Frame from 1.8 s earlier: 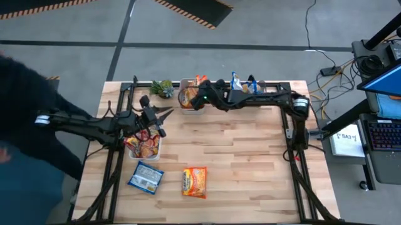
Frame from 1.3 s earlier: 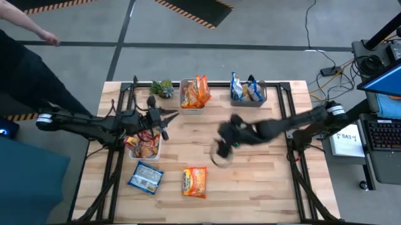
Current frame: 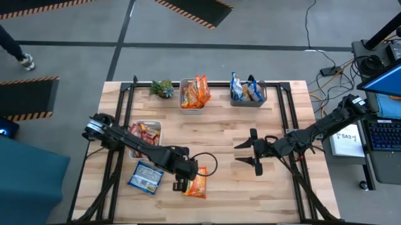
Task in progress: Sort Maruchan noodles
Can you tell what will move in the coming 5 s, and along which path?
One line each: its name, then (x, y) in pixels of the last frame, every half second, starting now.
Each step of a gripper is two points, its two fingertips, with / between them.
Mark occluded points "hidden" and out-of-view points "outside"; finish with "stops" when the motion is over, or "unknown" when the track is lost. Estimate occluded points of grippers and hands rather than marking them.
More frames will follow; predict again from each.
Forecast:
orange noodle packet: (194, 182) (194, 182) (200, 166) (202, 155) (201, 155) (201, 155) (200, 154) (202, 148) (195, 103) (187, 86) (187, 89)
robot's left gripper: (187, 172)/(187, 173) (193, 176)/(191, 184) (198, 162)/(198, 168) (200, 148)/(200, 157) (197, 140)/(198, 151) (194, 142)/(195, 152) (193, 146)/(194, 151) (198, 142)/(198, 142) (188, 102)/(188, 102) (179, 82)/(179, 82) (181, 84)/(182, 85)

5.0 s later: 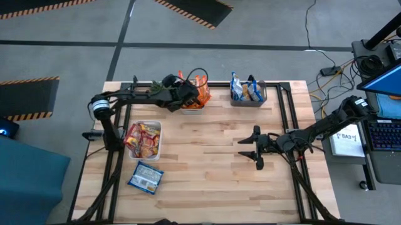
blue noodle packet: (146, 178) (146, 178) (146, 178) (146, 178) (146, 178) (146, 178) (146, 178) (146, 178) (147, 178) (149, 179) (184, 166)
robot's left gripper: (181, 84)/(182, 85) (187, 89)/(190, 93) (200, 106)/(203, 113) (209, 117)/(211, 125) (207, 123)/(209, 131) (206, 124)/(208, 132) (207, 128)/(209, 136) (183, 157)/(185, 164) (158, 180)/(162, 185) (150, 181)/(152, 183) (197, 158)/(198, 160)
robot's right gripper: (239, 152)/(238, 144) (238, 151)/(238, 143) (239, 149)/(238, 141) (240, 143)/(240, 135) (244, 140)/(245, 132) (244, 140)/(245, 132) (245, 140)/(245, 132) (248, 134)/(248, 125) (249, 128)/(252, 119) stops

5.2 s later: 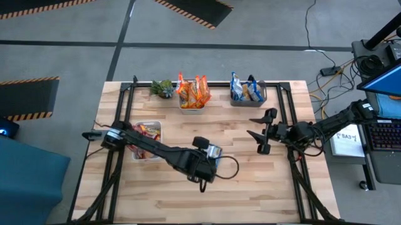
blue noodle packet: (207, 157) (208, 156) (208, 156) (208, 156) (210, 154) (212, 151) (214, 149) (216, 149) (221, 145) (225, 137) (222, 130)
robot's left gripper: (205, 154)/(204, 156) (209, 159)/(207, 166) (215, 161)/(213, 170) (212, 163)/(212, 167) (213, 161)/(213, 161) (217, 149)/(217, 149) (218, 147)/(218, 147) (222, 145)/(222, 146) (214, 129)/(214, 138) (212, 128)/(213, 139) (218, 129)/(221, 142)
robot's right gripper: (248, 129)/(251, 119) (248, 131)/(249, 121) (247, 132)/(248, 122) (247, 131)/(249, 121) (243, 134)/(245, 124) (234, 151)/(233, 141) (226, 154)/(225, 145) (220, 152)/(219, 148) (225, 150)/(225, 149) (229, 135)/(229, 134) (228, 133)/(228, 132)

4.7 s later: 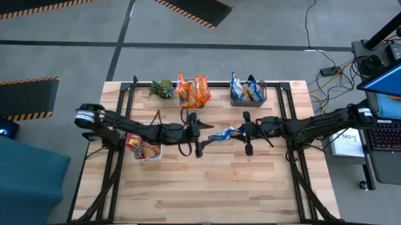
blue noodle packet: (226, 134) (220, 126) (213, 118) (203, 102) (191, 87) (189, 92) (189, 94) (190, 94) (190, 94) (199, 86) (220, 78)
robot's left gripper: (214, 127)/(216, 138) (221, 130)/(223, 142) (223, 132)/(223, 135) (199, 101)/(200, 102) (186, 88)/(187, 89) (186, 93)/(188, 94) (182, 84)/(188, 90) (190, 86)/(197, 95) (181, 91)/(187, 97) (188, 90)/(188, 91) (223, 76)/(223, 76)
robot's right gripper: (229, 135)/(229, 134) (228, 132)/(228, 131) (228, 132)/(228, 127) (235, 123)/(237, 115) (237, 123)/(238, 116) (237, 124)/(238, 116) (237, 124)/(238, 117) (237, 125)/(239, 118) (237, 126)/(239, 118) (238, 126)/(239, 119) (249, 137)/(248, 129)

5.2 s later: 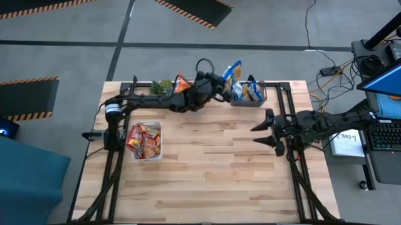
blue noodle packet: (231, 76) (241, 76) (248, 79) (250, 83) stops
robot's left gripper: (226, 76)/(226, 77) (240, 78)/(240, 78) (240, 81)/(242, 81) (243, 85)/(248, 88) (234, 96)/(237, 101) (221, 132)/(221, 134) (199, 131)/(199, 131) (168, 123)/(168, 123) (158, 121)/(158, 121) stops
robot's right gripper: (255, 139)/(253, 130) (258, 136)/(256, 127) (258, 136)/(256, 127) (258, 136)/(256, 127) (258, 139)/(256, 129) (264, 138)/(262, 128) (265, 139)/(263, 130) (264, 139)/(263, 129) (262, 135)/(261, 126) (266, 131)/(266, 121) (262, 134)/(262, 125)

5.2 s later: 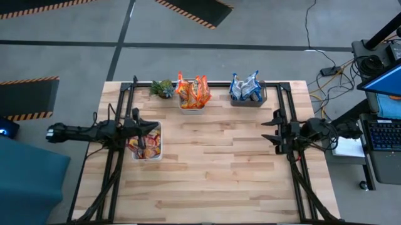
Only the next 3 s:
robot's right gripper: (261, 135)/(260, 126) (259, 140)/(257, 131) (255, 144)/(253, 135) stops

